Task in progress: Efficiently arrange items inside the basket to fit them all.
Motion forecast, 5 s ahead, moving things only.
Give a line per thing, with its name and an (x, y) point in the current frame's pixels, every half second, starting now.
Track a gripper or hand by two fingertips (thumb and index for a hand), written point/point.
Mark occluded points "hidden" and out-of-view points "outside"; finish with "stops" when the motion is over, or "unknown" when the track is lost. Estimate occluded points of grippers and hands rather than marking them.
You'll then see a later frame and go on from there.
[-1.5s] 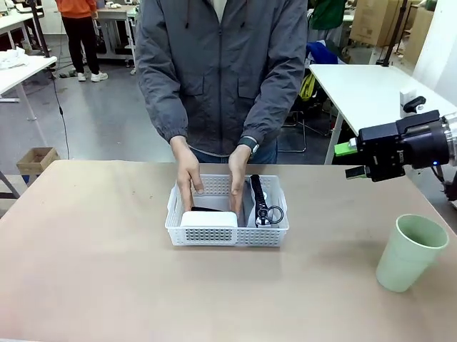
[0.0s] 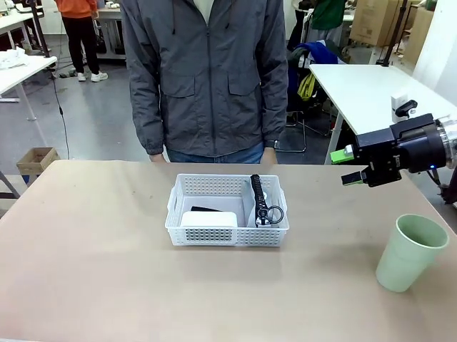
hand on the left: (168, 168)/(162, 177) (167, 168)/(162, 177) (172, 167)/(167, 176) (183, 165)/(177, 175) (196, 164)/(190, 172) (202, 160)/(195, 169) (200, 161)/(193, 170) (197, 163)/(190, 171) (194, 164)/(188, 172) stops
hand on the right: (260, 168)/(266, 177) (259, 168)/(265, 177) (260, 168)/(265, 177) (266, 167)/(272, 177) (276, 167)/(282, 177) (279, 167)/(285, 177) (277, 167)/(283, 176) (275, 166)/(281, 175) (272, 165)/(278, 175) stops
robot's right gripper: (341, 182)/(330, 159) (350, 183)/(341, 166) (455, 171)/outside outside outside outside outside outside (426, 225)/(425, 251) (408, 243)/(417, 273) (405, 247)/(421, 278)

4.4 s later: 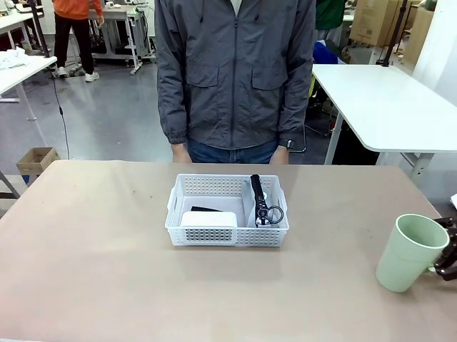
light green plastic cup: (410, 252) (410, 252) (410, 252) (409, 252) (406, 252) (404, 250) (402, 248) (400, 247) (401, 246) (407, 214) (381, 172)
robot's right gripper: (408, 239)/(415, 268) (405, 248)/(421, 279) (405, 247)/(421, 278) (393, 251)/(412, 282) (383, 253)/(405, 285) (379, 251)/(404, 281) (380, 238)/(403, 265) (381, 238)/(401, 260) (385, 245)/(391, 252) (388, 216)/(408, 241) (377, 147)/(380, 166)

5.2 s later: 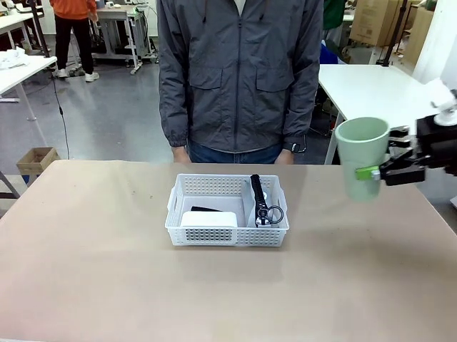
light green plastic cup: (362, 157) (355, 162) (346, 157) (268, 134) (224, 155) (212, 174) (214, 179) (215, 182) (215, 183) (211, 193) (209, 196)
robot's right gripper: (354, 151)/(357, 172) (345, 155)/(348, 177) (339, 152)/(343, 174) (266, 134)/(274, 152) (219, 156)/(224, 169) (212, 173)/(211, 186) (213, 179)/(212, 193) (215, 182)/(215, 196) stops

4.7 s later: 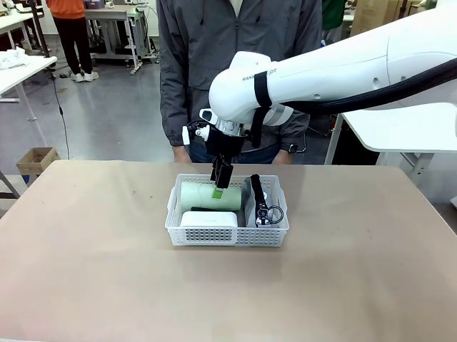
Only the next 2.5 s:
robot's right gripper: (214, 181)/(215, 197) (215, 180)/(216, 195) (253, 154)/(249, 163) (337, 179)/(328, 165) (375, 211)/(377, 178) (370, 208)/(369, 178)

